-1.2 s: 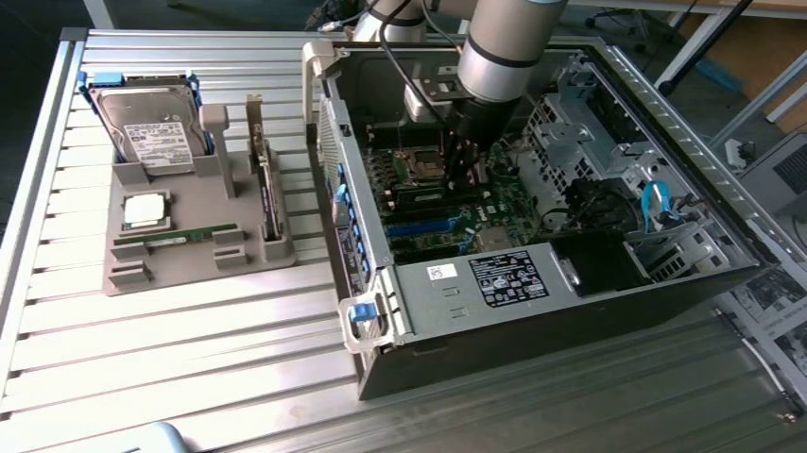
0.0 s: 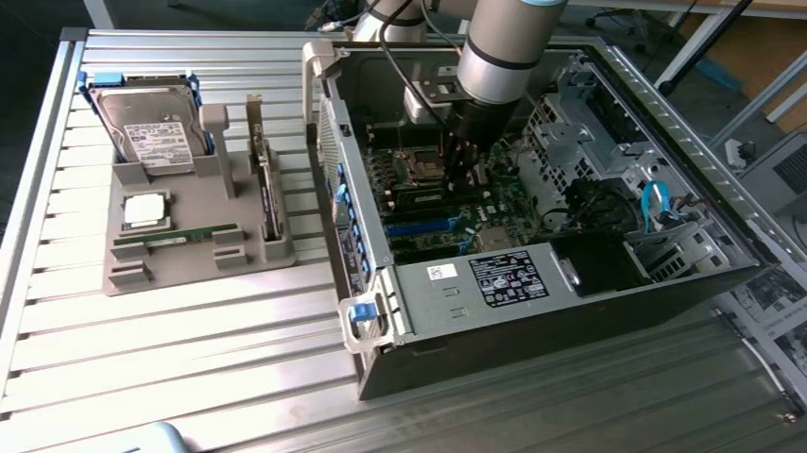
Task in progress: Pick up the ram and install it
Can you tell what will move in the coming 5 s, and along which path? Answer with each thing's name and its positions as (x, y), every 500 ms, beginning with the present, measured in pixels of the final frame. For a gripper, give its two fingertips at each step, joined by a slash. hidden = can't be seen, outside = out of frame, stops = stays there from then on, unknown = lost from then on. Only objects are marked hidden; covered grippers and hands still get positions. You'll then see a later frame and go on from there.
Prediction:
gripper: (446, 193)/(447, 195) (445, 191)/(448, 197) (445, 191)/(448, 197) (446, 188)/(449, 194) (449, 182)/(451, 188) (450, 180)/(452, 184) (451, 182)/(451, 182) (452, 182)/(452, 182) (452, 182)/(452, 182) (455, 181)/(455, 181) (465, 180)/(465, 180)

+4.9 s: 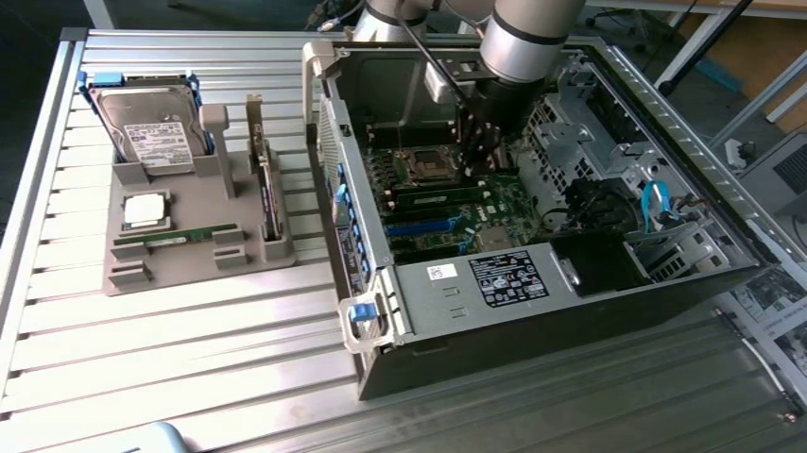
gripper: (463, 181)/(463, 181) (472, 180)/(472, 180) (481, 179)/(481, 180) (493, 179)/(493, 179) (502, 178)/(502, 178) (502, 178)/(502, 178) (502, 178)/(502, 178) (501, 178)/(501, 178) stops

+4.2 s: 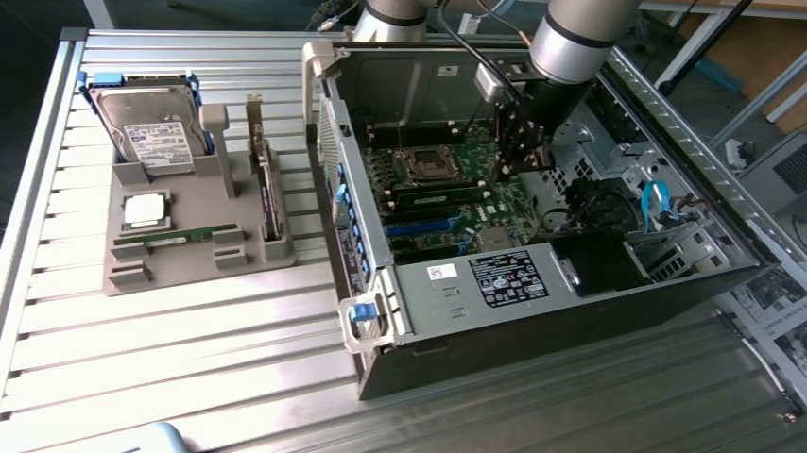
gripper: (499, 178)/(499, 179) (497, 179)/(497, 179) (494, 180)/(494, 180) (494, 180)/(494, 180) (492, 181)/(492, 181) (491, 182)/(491, 182) (490, 183)/(490, 183) stops

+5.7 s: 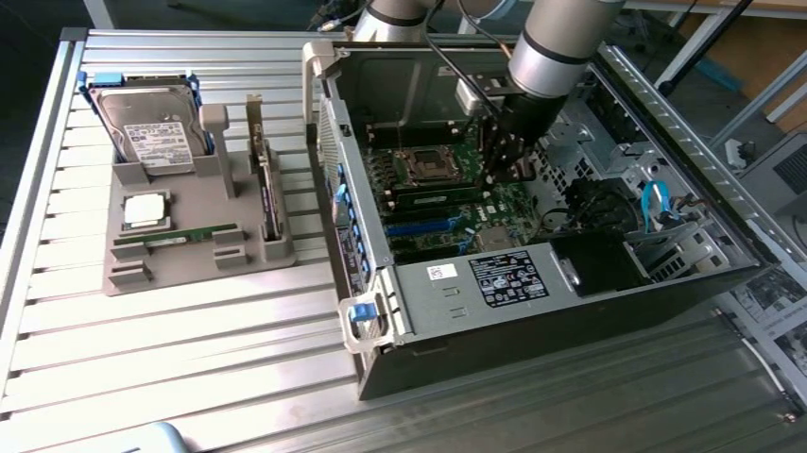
gripper: (484, 188)/(484, 188) (483, 189)/(484, 189) (483, 190)/(483, 190) (483, 189)/(483, 189) (484, 187)/(484, 187) (485, 186)/(485, 186) (483, 186)/(483, 186) (477, 186)/(477, 186) (470, 187)/(470, 187) (463, 188)/(463, 188) (456, 188)/(456, 188)

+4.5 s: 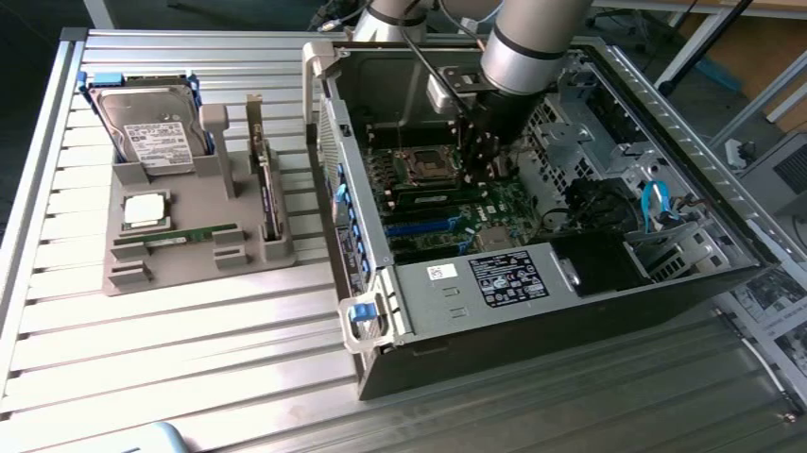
gripper: (463, 188)/(463, 188) (456, 188)/(456, 188) (450, 189)/(450, 189) (443, 190)/(443, 190) (436, 190)/(436, 191) (429, 191)/(429, 191) (421, 192)/(421, 192) (414, 193)/(414, 193) (410, 194)/(410, 194) stops

